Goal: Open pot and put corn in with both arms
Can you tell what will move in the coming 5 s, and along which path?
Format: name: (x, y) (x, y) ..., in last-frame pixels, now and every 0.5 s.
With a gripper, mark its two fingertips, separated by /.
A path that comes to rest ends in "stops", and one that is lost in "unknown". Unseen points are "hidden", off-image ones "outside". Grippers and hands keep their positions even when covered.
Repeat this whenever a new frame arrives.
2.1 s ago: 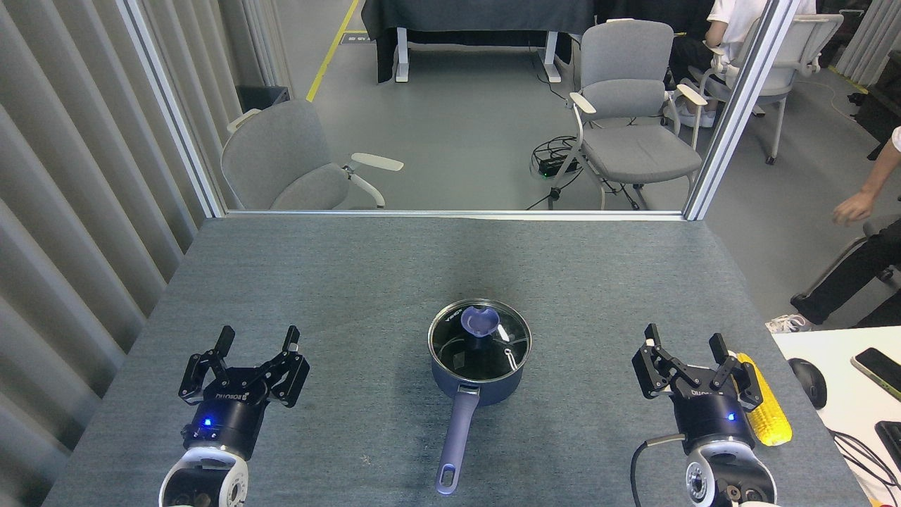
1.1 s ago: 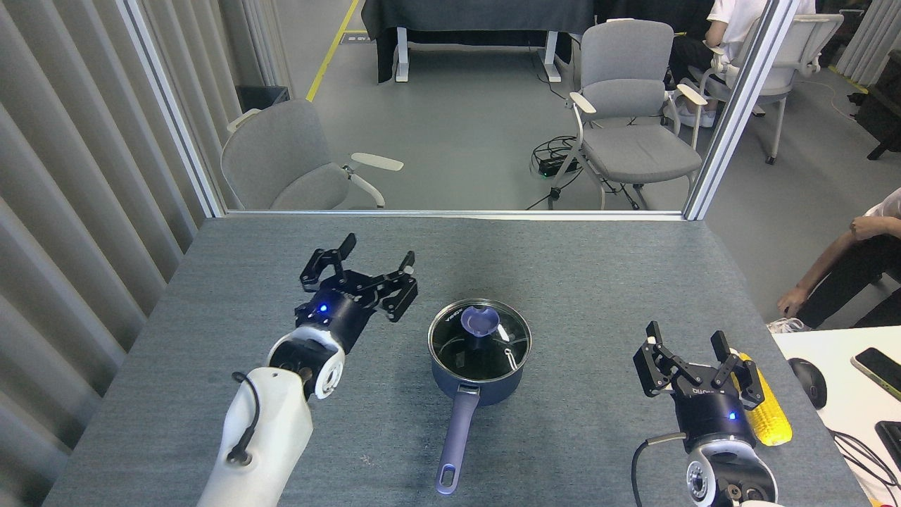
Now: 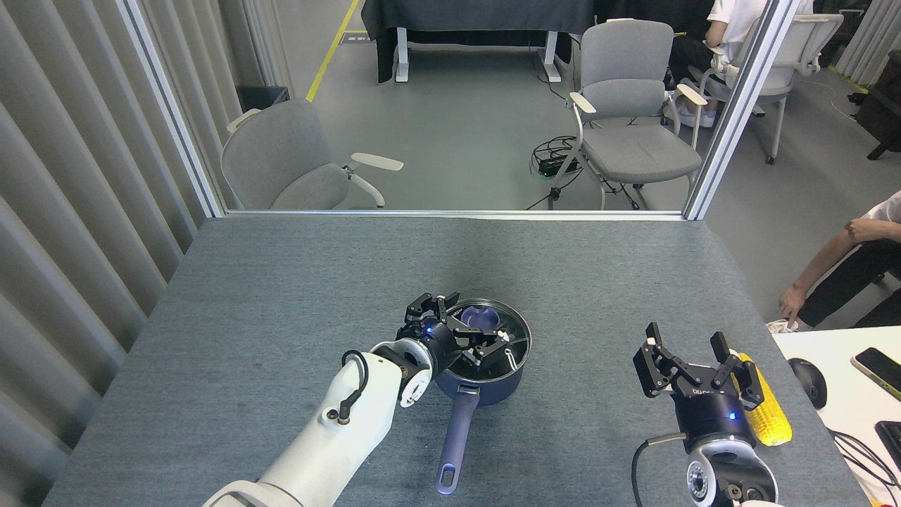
glass lid with purple knob: (480, 338) (480, 338) (480, 338) (487, 337) (412, 284) (258, 343) (195, 382) (179, 387) stops
robot's left gripper: (459, 289)/(503, 313) (459, 300)/(503, 323) (466, 303)/(500, 321) (481, 306)/(496, 315) (399, 255)/(413, 261) (237, 316)/(253, 319) (174, 365)/(192, 365) (133, 378)/(190, 378) (137, 326)/(196, 329) (233, 297)/(291, 303) (260, 320)/(317, 326)

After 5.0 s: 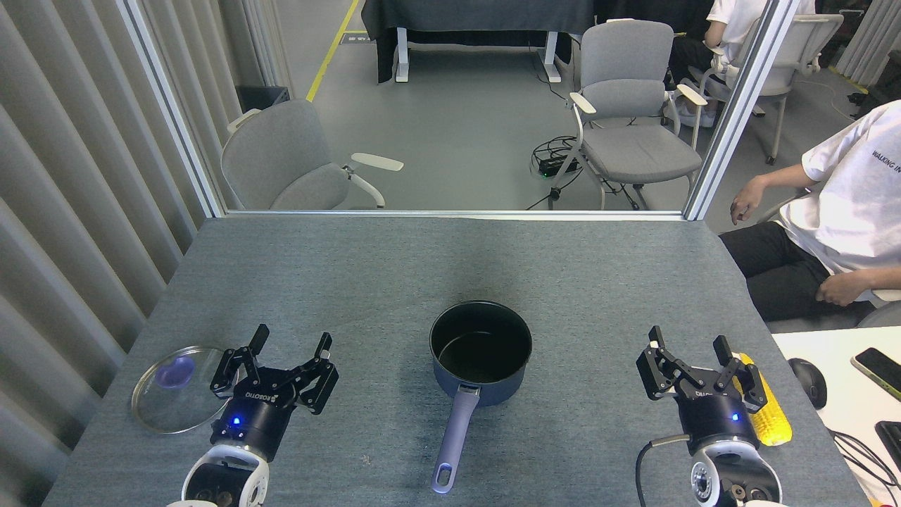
yellow corn cob: (760, 400) (760, 400) (760, 400) (760, 400) (756, 390) (717, 325) (596, 304) (504, 306) (485, 319) (482, 332) (481, 343)
robot's left gripper: (259, 321)/(317, 327) (250, 322)/(308, 326) (245, 320)/(303, 324) (237, 320)/(296, 323) (237, 321)/(296, 323) (236, 319)/(295, 321) (228, 317)/(288, 319) (224, 320)/(283, 321) stops
robot's right gripper: (716, 340)/(657, 333) (790, 365)/(730, 362) (802, 384)/(745, 378) (770, 400)/(733, 399) (757, 397)/(750, 397) (729, 326)/(727, 326) (584, 283)/(584, 283) (497, 310)/(496, 310) (483, 322)/(481, 322) (489, 328)/(476, 331) (510, 326)/(460, 334)

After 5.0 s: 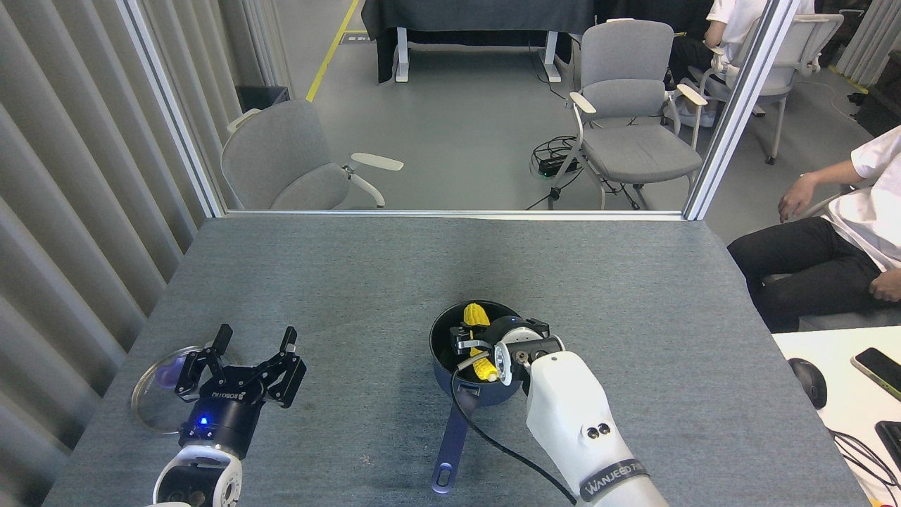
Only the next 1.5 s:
robot's right gripper: (510, 326)/(460, 334) (515, 303)/(463, 311) (631, 258)/(575, 259) (692, 344)/(632, 342)

